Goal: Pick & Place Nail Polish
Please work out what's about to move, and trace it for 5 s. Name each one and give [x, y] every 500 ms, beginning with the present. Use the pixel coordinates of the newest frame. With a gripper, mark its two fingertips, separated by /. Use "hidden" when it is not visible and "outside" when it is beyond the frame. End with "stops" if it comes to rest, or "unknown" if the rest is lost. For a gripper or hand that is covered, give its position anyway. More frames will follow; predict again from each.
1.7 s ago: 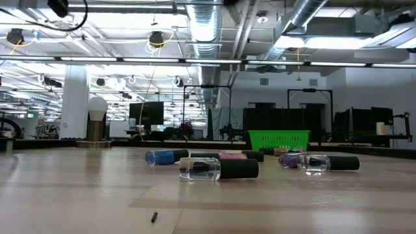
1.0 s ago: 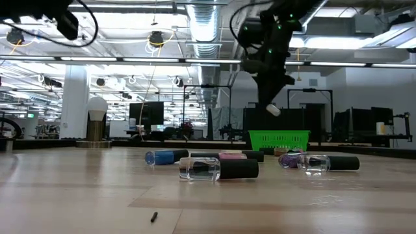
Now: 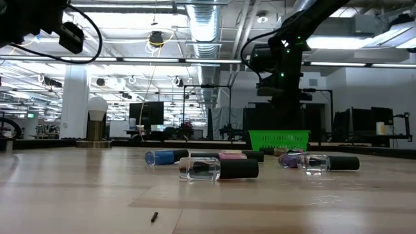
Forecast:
robot's left gripper: outside outside [101, 46]/[101, 45] [99, 44]/[98, 43] [99, 42]/[98, 42] [99, 41]/[98, 41] [101, 49]/[101, 48] [103, 57]/[103, 56] [99, 32]/[98, 31] [99, 31]/[98, 31] [100, 47]/[100, 47]
robot's right gripper: [279, 127]/[283, 127] [264, 113]/[272, 114] [255, 73]/[262, 78] [254, 60]/[262, 66] [275, 106]/[288, 110] [276, 134]/[299, 134] [274, 157]/[298, 156] [270, 138]/[291, 139] [273, 138]/[284, 137] [287, 146]/[295, 144] [291, 160]/[298, 158]

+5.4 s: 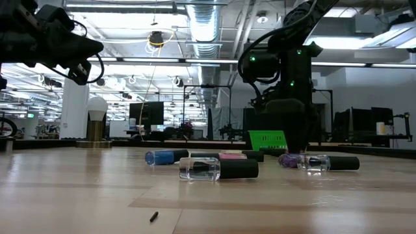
dark pink nail polish bottle: [287, 153] [278, 153] [240, 121] [261, 100] [272, 117] hidden hidden hidden hidden hidden hidden
robot's right gripper: [292, 159]/[297, 158] [294, 158]/[296, 157] [252, 123]/[255, 124] [266, 100]/[269, 102] [281, 117]/[283, 118] [286, 138]/[287, 138] [282, 135]/[284, 135] [258, 75]/[263, 81] [294, 31]/[289, 55] [327, 132]/[312, 134] [331, 177]/[318, 172]

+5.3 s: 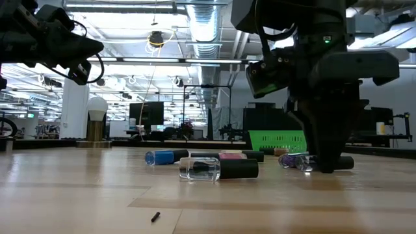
clear nail polish bottle: [324, 163] [307, 129] [262, 106] [235, 146] [232, 148] [232, 148] [232, 148] [232, 148] [232, 148] [230, 148] [225, 148]
robot's right gripper: [331, 180]/[325, 178] [331, 161]/[325, 161] [265, 83]/[267, 87] [256, 86]/[257, 86] [224, 103]/[237, 109] [213, 123]/[228, 124] [219, 148]/[234, 145] [217, 144]/[231, 143] [219, 140]/[233, 138] [221, 152]/[236, 150] [222, 153]/[228, 152]

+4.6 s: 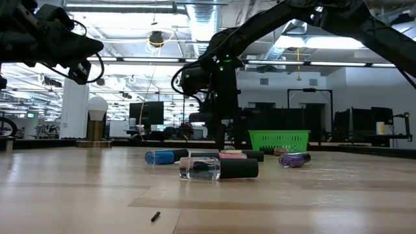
clear nail polish bottle: [230, 148] [224, 148] [235, 126] [246, 104] [259, 96] [262, 111] [266, 126] hidden hidden hidden hidden
robot's right gripper: [221, 153]/[235, 151] [222, 153]/[228, 152] [219, 148]/[225, 147] [235, 101]/[239, 102] [264, 97]/[266, 97] [278, 125]/[280, 124] [270, 131]/[273, 131] [267, 131]/[270, 131] [277, 143]/[279, 142] [272, 143]/[276, 142] [262, 92]/[267, 95]

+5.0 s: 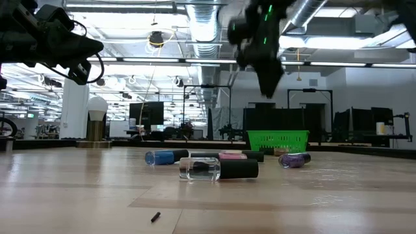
purple nail polish bottle: [294, 160] [294, 160] [294, 160] [298, 160] [309, 161] [323, 164] [323, 164] [320, 157] [312, 138] [304, 118] [290, 95]
robot's right gripper: [263, 97]/[268, 99] [275, 62]/[267, 70] [295, 142]/[275, 141] [299, 175]/[280, 170] [285, 176]/[280, 174] [275, 157]/[272, 156] [306, 95]/[287, 103] [324, 153]/[300, 153] [327, 185]/[309, 179] [307, 172]/[304, 171] [275, 87]/[276, 89]

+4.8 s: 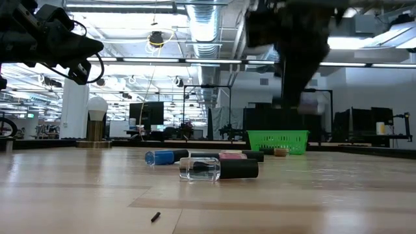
purple nail polish bottle: [298, 105] [282, 88] [292, 120] hidden hidden hidden hidden hidden hidden hidden hidden
copper brown nail polish bottle: [274, 151] [274, 151] [274, 151] [274, 151] [274, 151] [274, 151] [274, 151] [274, 151] [265, 138] [256, 116] [266, 112]
robot's right gripper: [284, 110]/[284, 112] [271, 87]/[272, 87] [286, 130]/[286, 129] [284, 145]/[284, 144] [271, 126]/[275, 125] [255, 117]/[257, 120] [264, 141]/[266, 141] [271, 164]/[272, 163] [269, 160]/[269, 160] [243, 100]/[244, 100] [264, 128]/[265, 128]

